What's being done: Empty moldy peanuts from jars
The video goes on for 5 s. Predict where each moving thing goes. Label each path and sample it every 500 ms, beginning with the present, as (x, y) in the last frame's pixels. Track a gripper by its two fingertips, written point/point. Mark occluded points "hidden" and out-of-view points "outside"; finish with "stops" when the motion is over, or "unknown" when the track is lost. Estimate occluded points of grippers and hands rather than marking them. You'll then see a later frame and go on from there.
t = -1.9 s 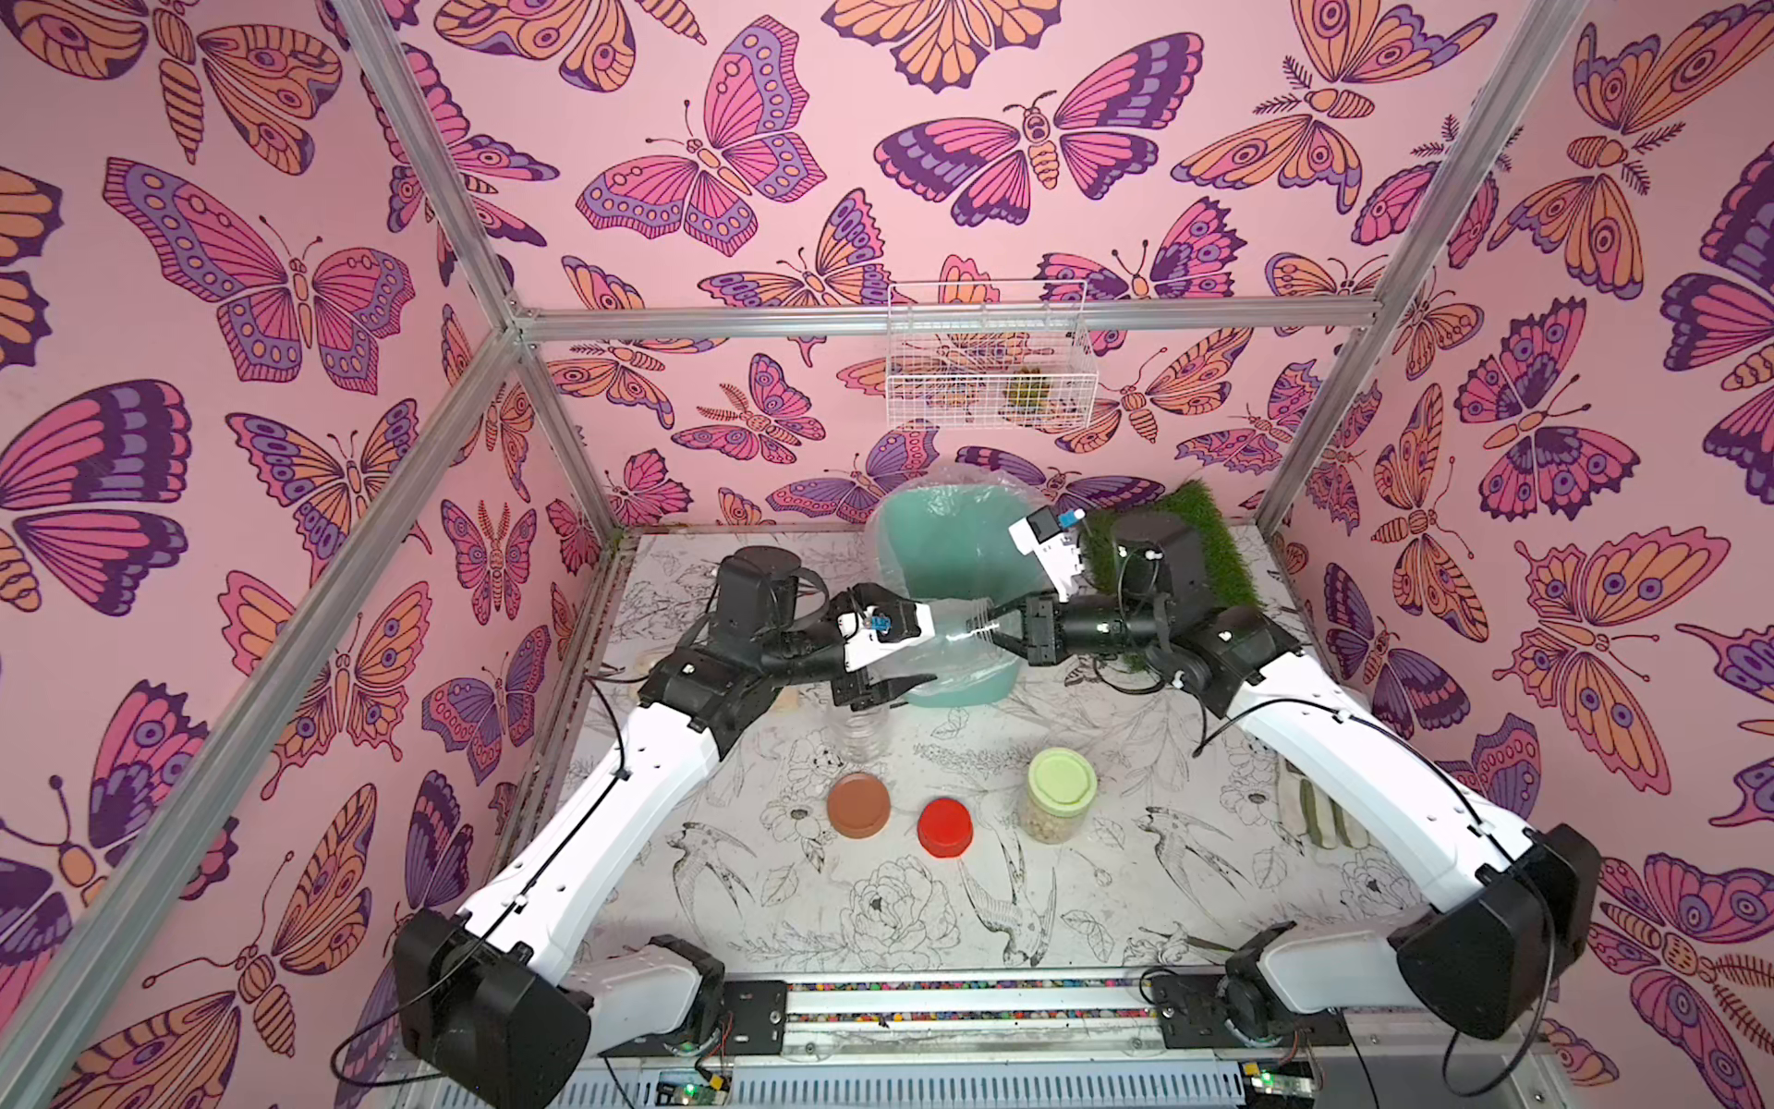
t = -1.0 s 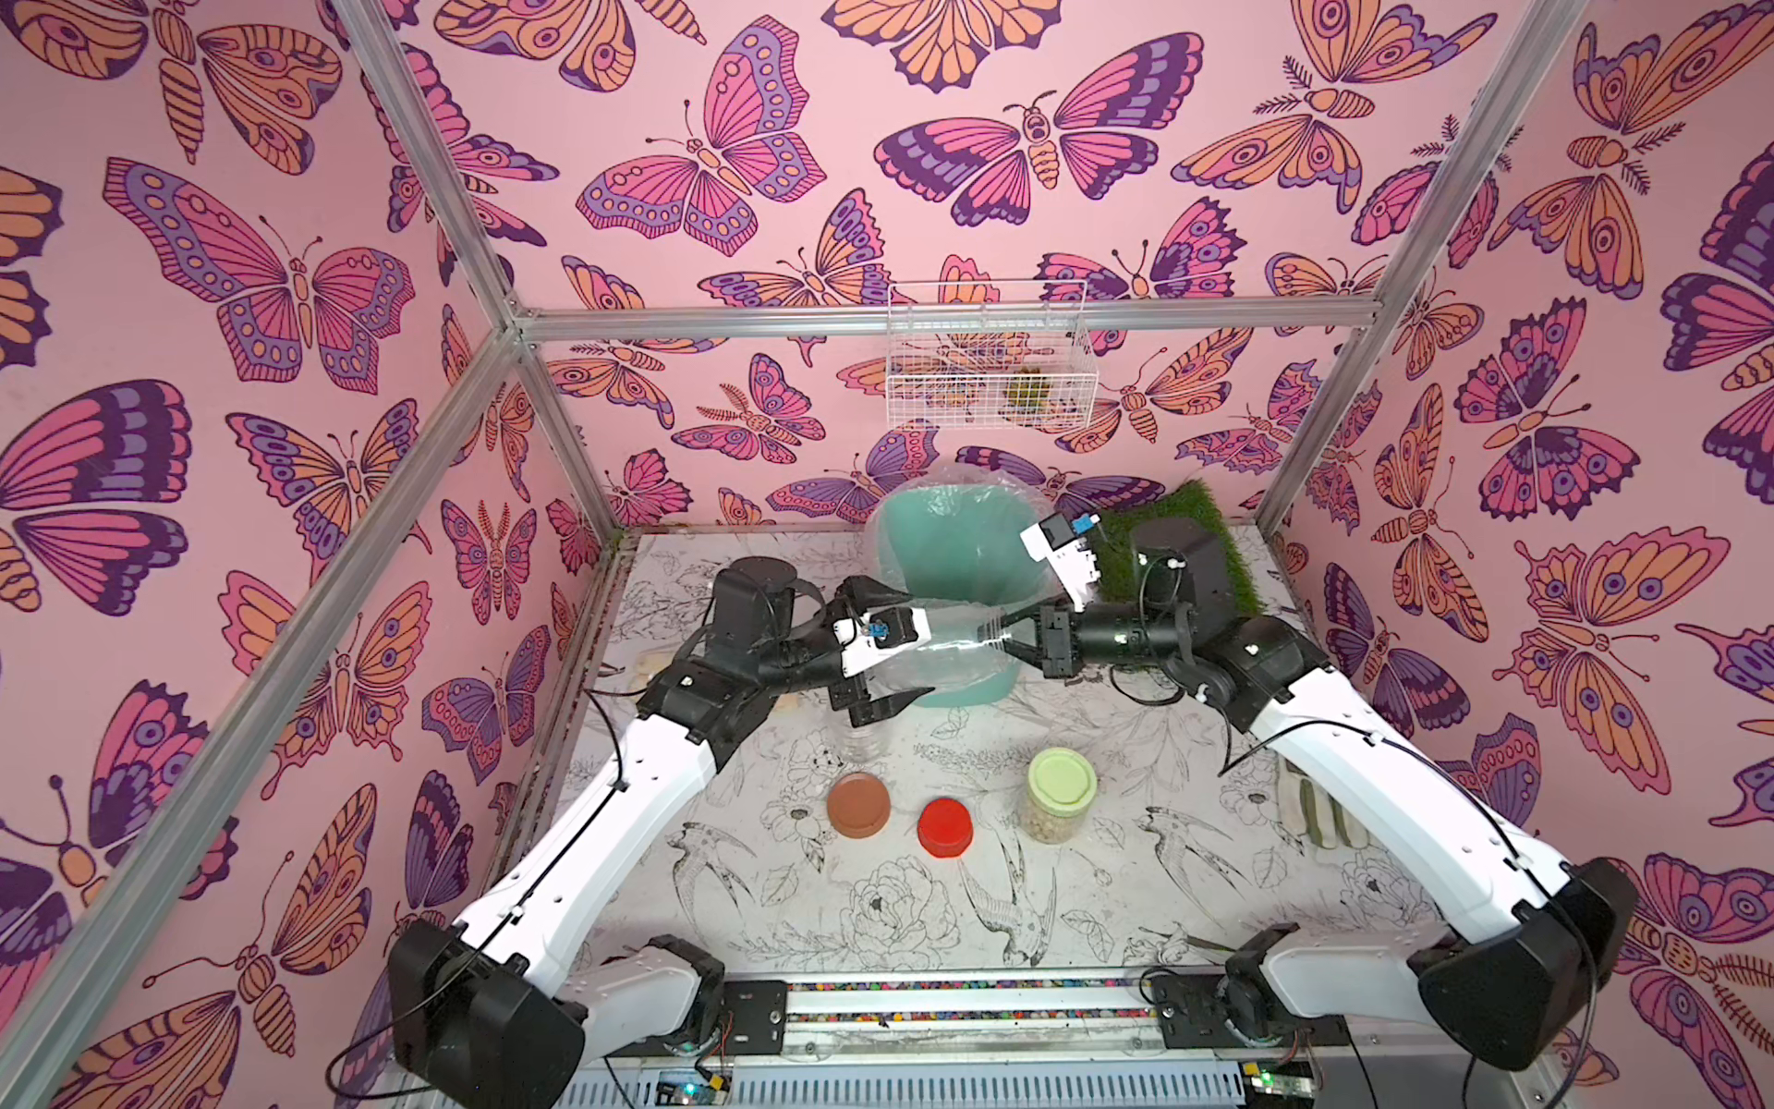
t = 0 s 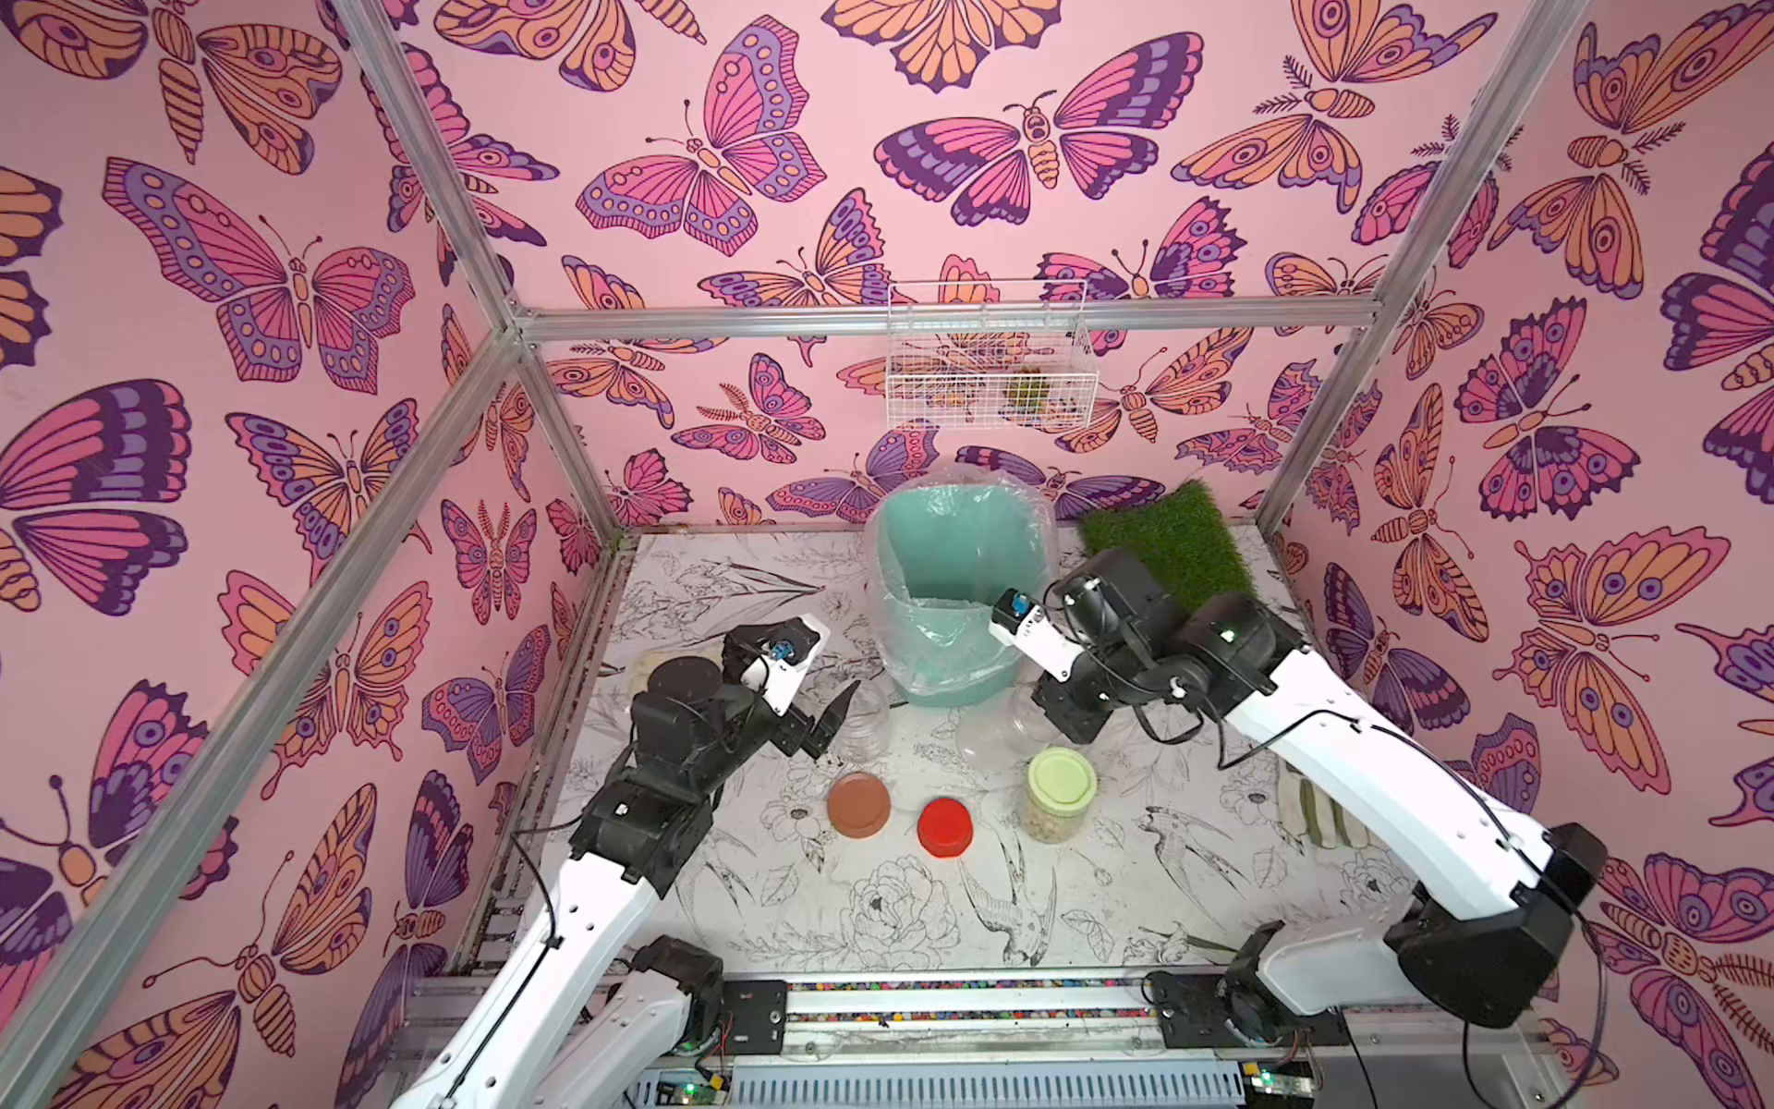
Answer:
empty clear plastic jar: (990, 726) (966, 732) stops
robot's left gripper: (791, 627)/(856, 682) (786, 669)/(851, 719) (784, 676)/(848, 724) (782, 676)/(846, 724) (786, 677)/(849, 726) (800, 682)/(859, 735) (812, 689)/(868, 744) stops
robot's right gripper: (1034, 702)/(1038, 697) (1000, 715)/(1004, 711) (978, 717)/(982, 713) (964, 714)/(983, 699) (952, 718)/(993, 692) (997, 738)/(1062, 699) (1041, 796)/(1110, 760) (1030, 807)/(1099, 774) (1026, 812)/(1092, 782) stops

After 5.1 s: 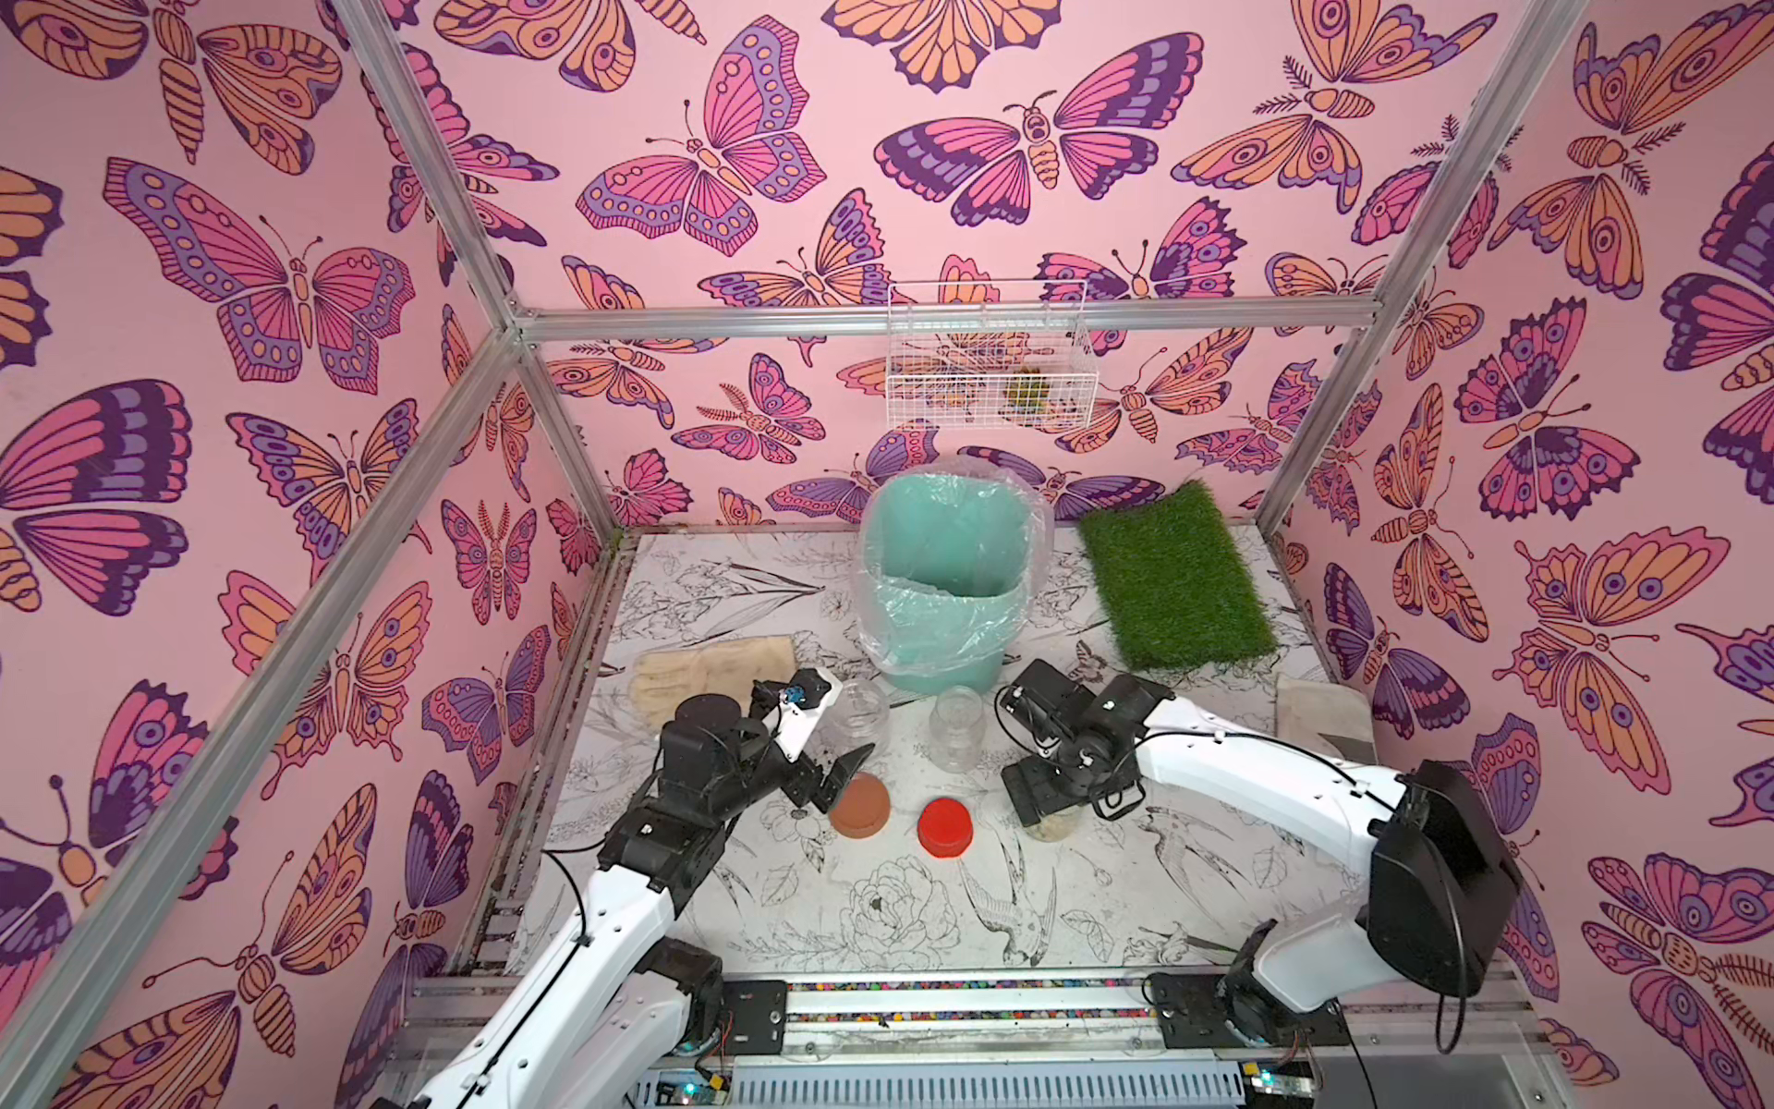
peanut jar with green lid: (1056, 796) (1056, 796) (1045, 767) (1034, 737) (981, 718) (965, 713) (957, 719) stops
robot's left gripper: (816, 691)/(871, 746) (816, 691)/(871, 746) (830, 688)/(883, 749) (865, 691)/(910, 763) (910, 698)/(947, 778) (925, 679)/(965, 756) stops
robot's right gripper: (1019, 808)/(1085, 784) (1021, 805)/(1079, 785) (1017, 786)/(1074, 769) (1015, 731)/(1064, 726) (972, 710)/(1007, 710) (960, 700)/(987, 702) (951, 708)/(980, 711) (945, 714)/(975, 715) stops

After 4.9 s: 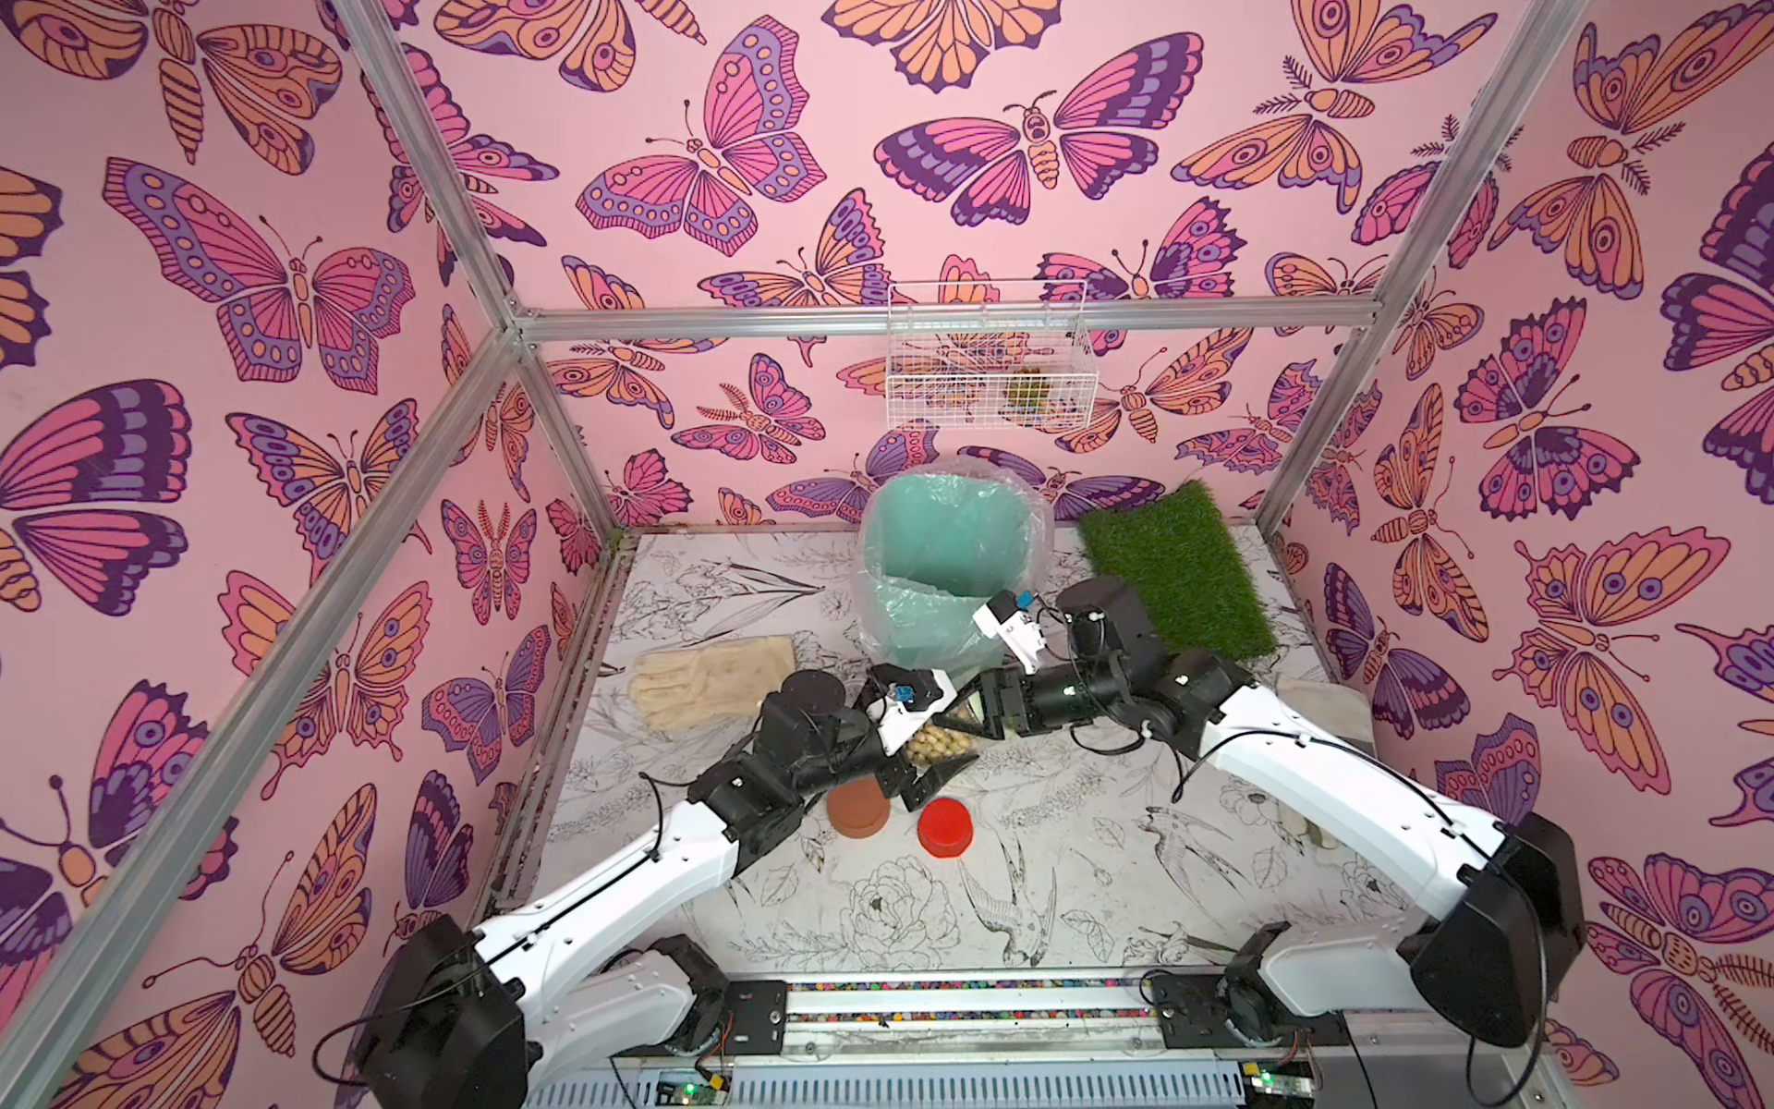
robot's left gripper: (935, 682)/(974, 756) (935, 685)/(971, 755) (937, 692)/(969, 755) (937, 693)/(969, 756) (925, 702)/(959, 762) stops
robot's right gripper: (935, 719)/(966, 717) (934, 718)/(965, 716) (933, 716)/(964, 716) (935, 717)/(973, 714) (954, 722)/(999, 712) (951, 714)/(998, 702) (949, 714)/(985, 707) (967, 705)/(990, 697) (963, 708)/(1001, 708) (948, 705)/(983, 710) (928, 717)/(961, 722)

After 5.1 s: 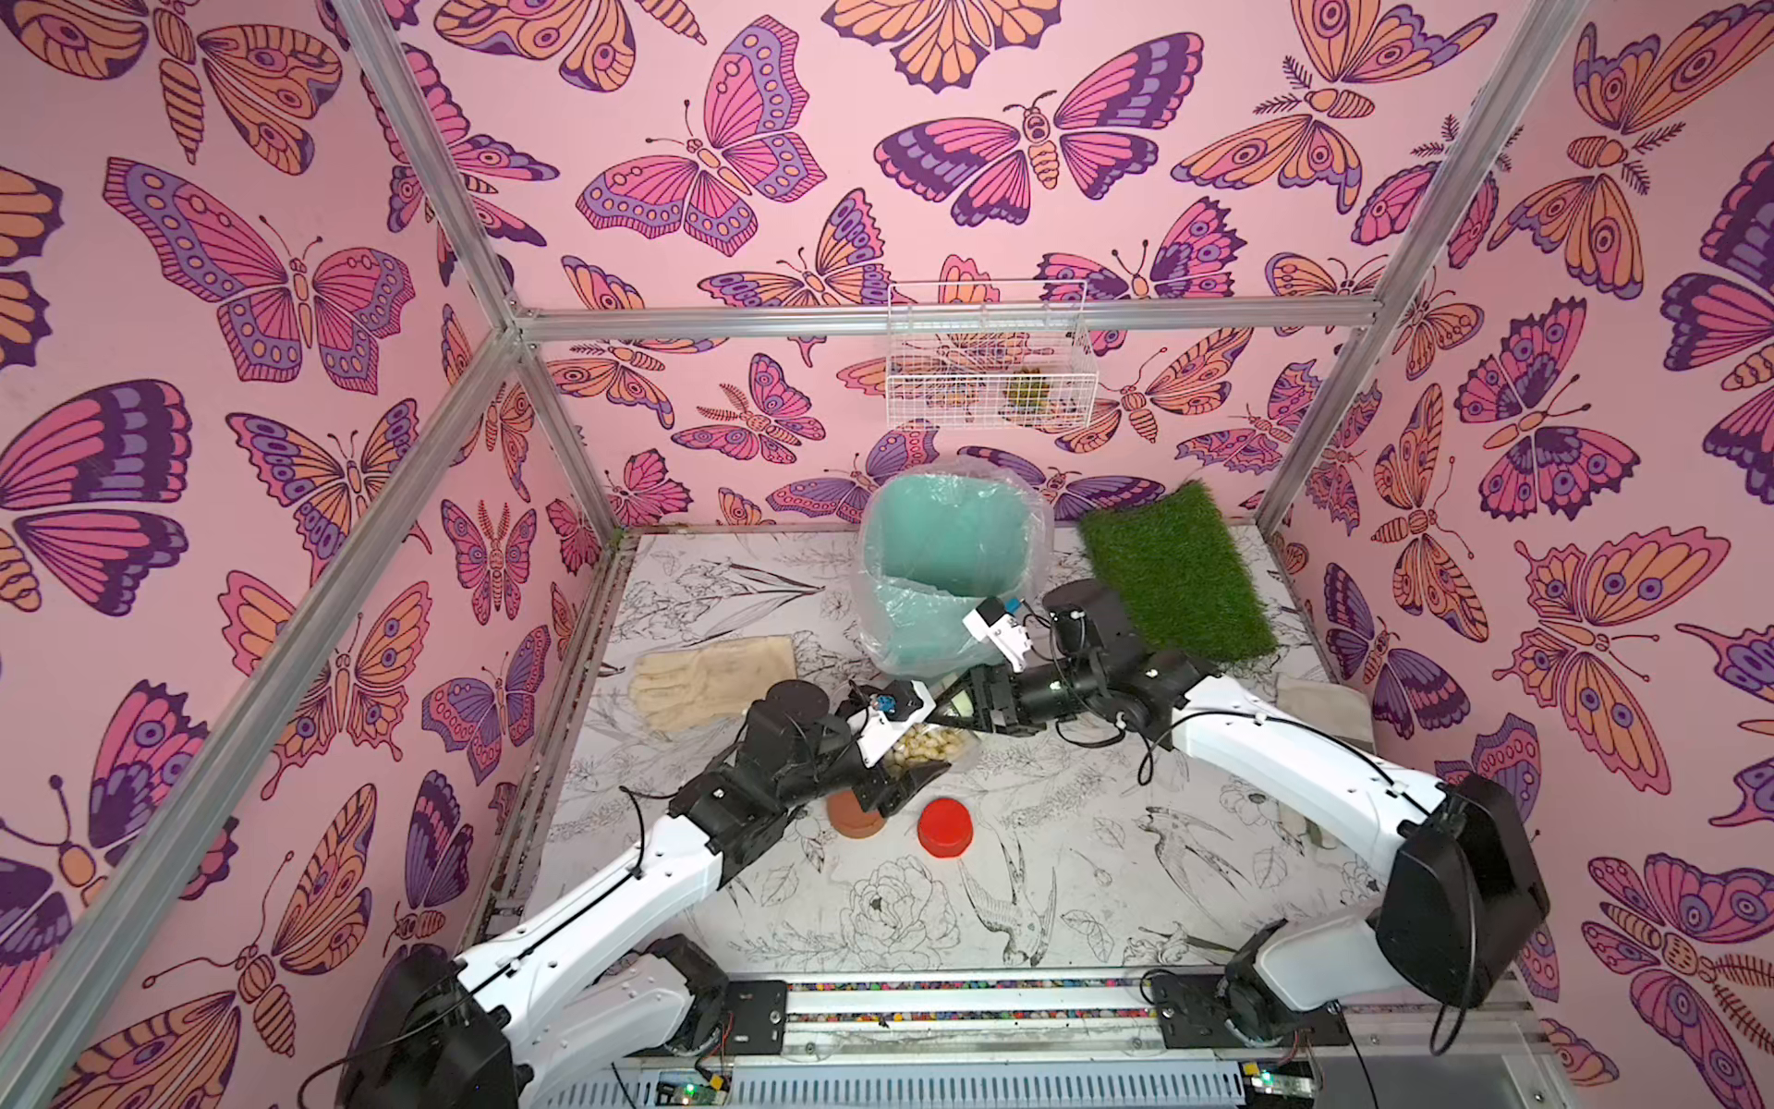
robot's right gripper: (925, 716)/(956, 721) (923, 712)/(950, 717) (923, 711)/(950, 718) (923, 709)/(950, 716) (922, 709)/(949, 715) (921, 707)/(948, 713) (927, 705)/(960, 705) (944, 700)/(975, 697) (941, 700)/(966, 698) (958, 722)/(969, 694) (960, 720)/(966, 674)

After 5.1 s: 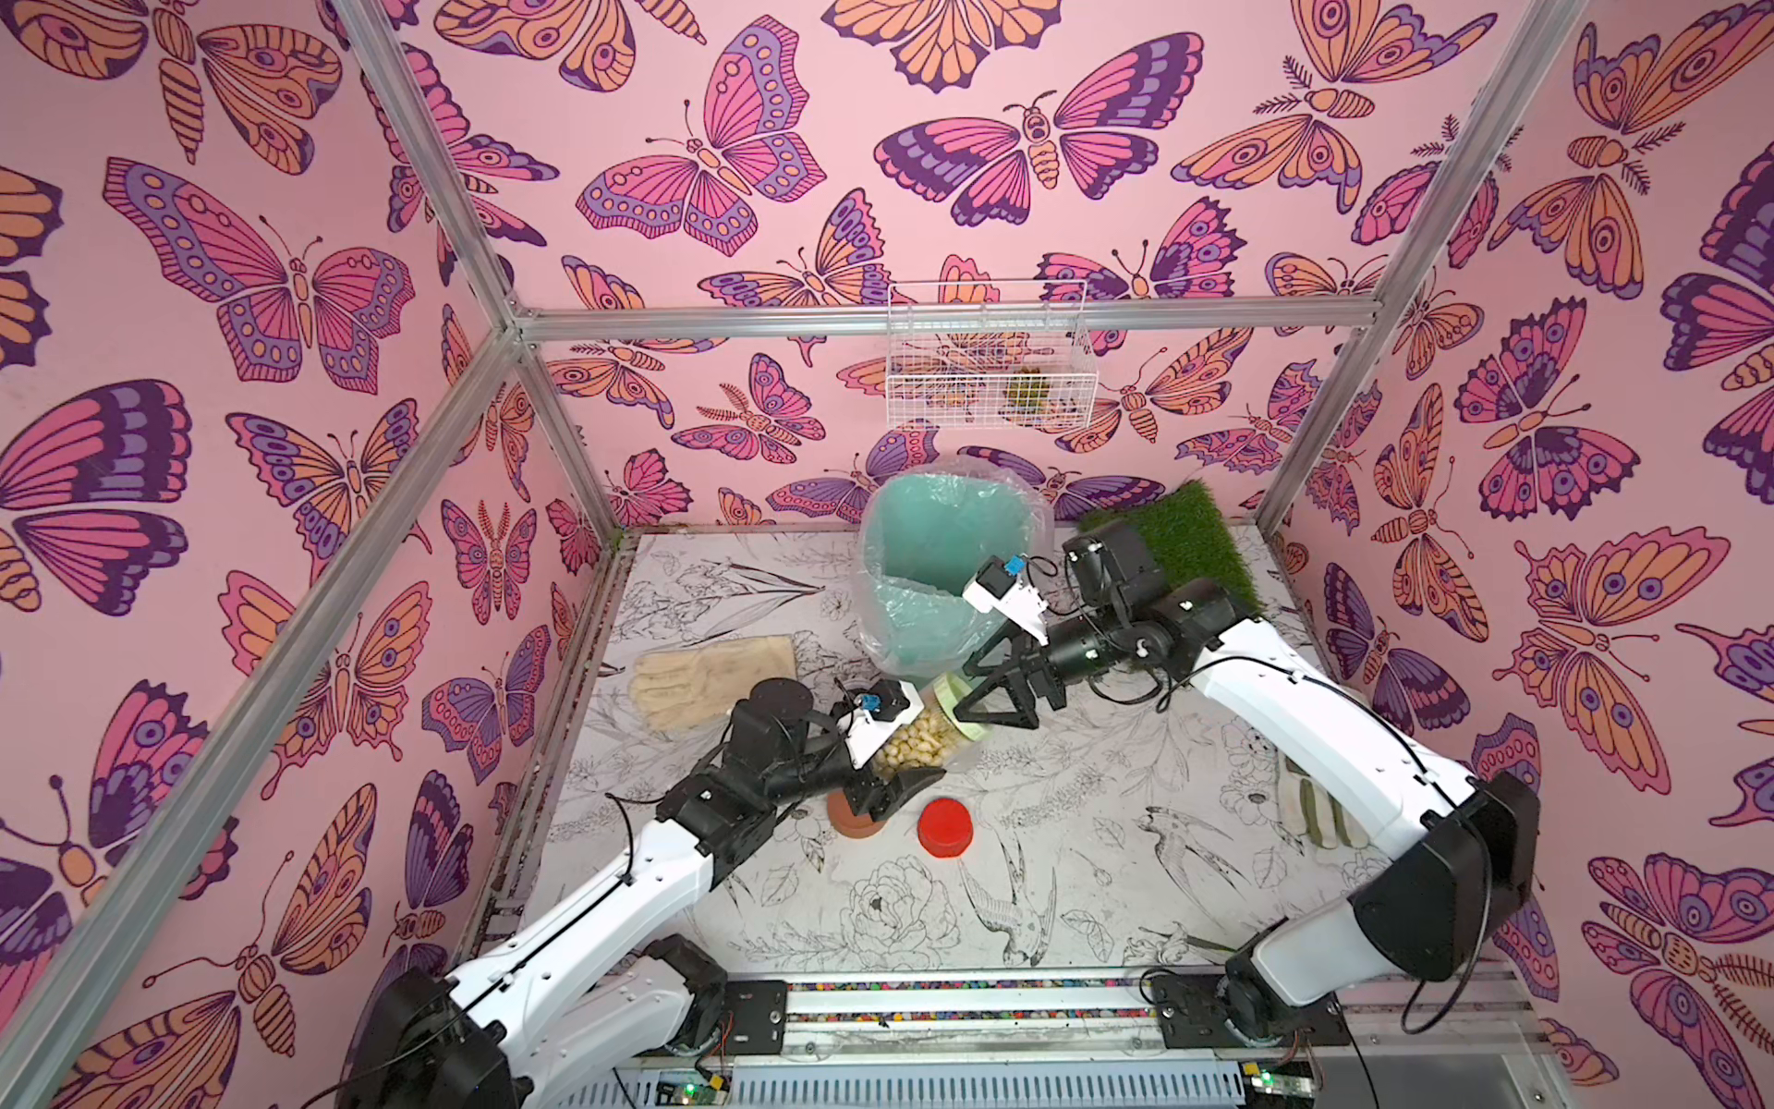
robot's right gripper: (956, 713)/(965, 671) (947, 672)/(989, 686) (937, 686)/(984, 715) (930, 689)/(973, 715) (933, 696)/(970, 713) (940, 710)/(965, 696) (955, 727)/(959, 683) (964, 717)/(973, 659) (963, 678)/(1004, 687) (951, 700)/(995, 731) (932, 697)/(974, 730)

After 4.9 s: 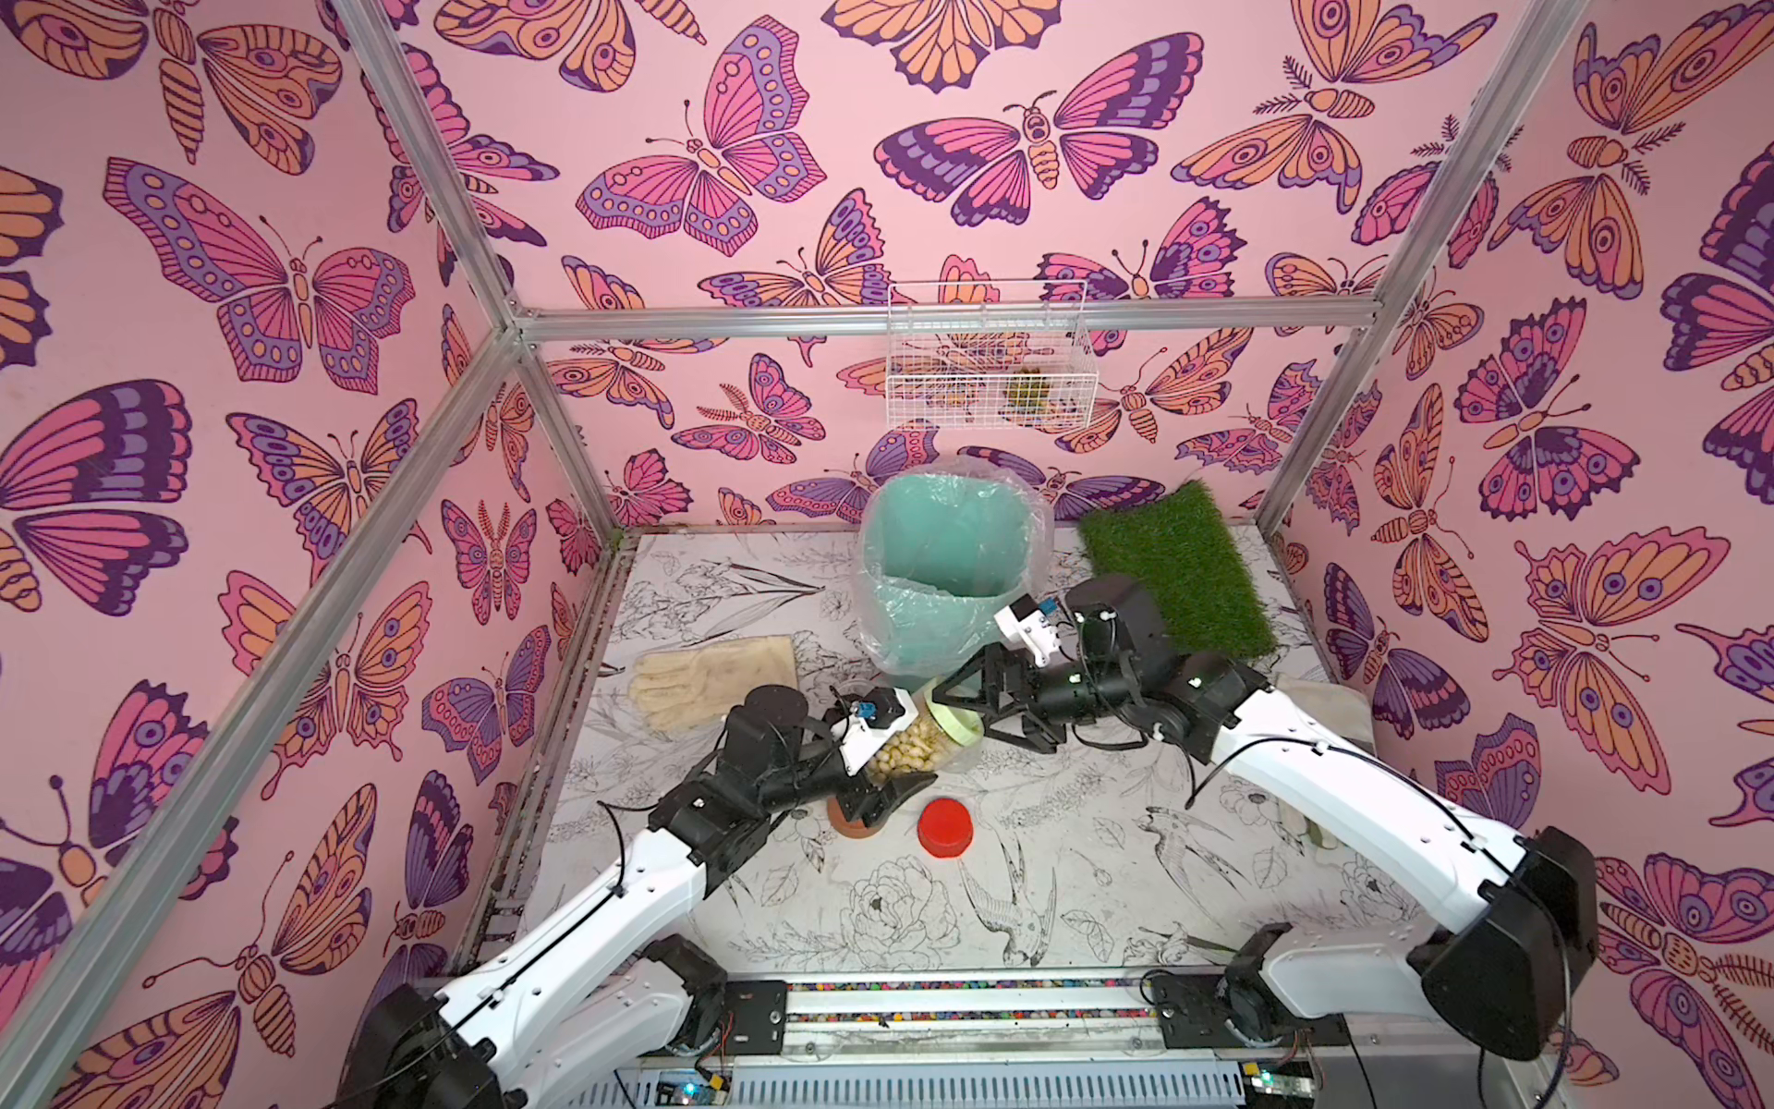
peanut jar with green lid: (923, 732) (923, 732) (911, 732) (906, 732) (906, 732) (906, 732) (906, 724) (908, 724) (909, 722) (913, 714) (926, 697)
robot's right gripper: (935, 695)/(976, 728) (929, 700)/(969, 726) (944, 713)/(957, 718) (945, 704)/(978, 711) (954, 697)/(999, 700) (971, 746)/(1009, 704) (919, 746)/(952, 688) (898, 750)/(926, 688) (886, 739)/(907, 688) (885, 727)/(907, 679) (900, 690)/(929, 656)

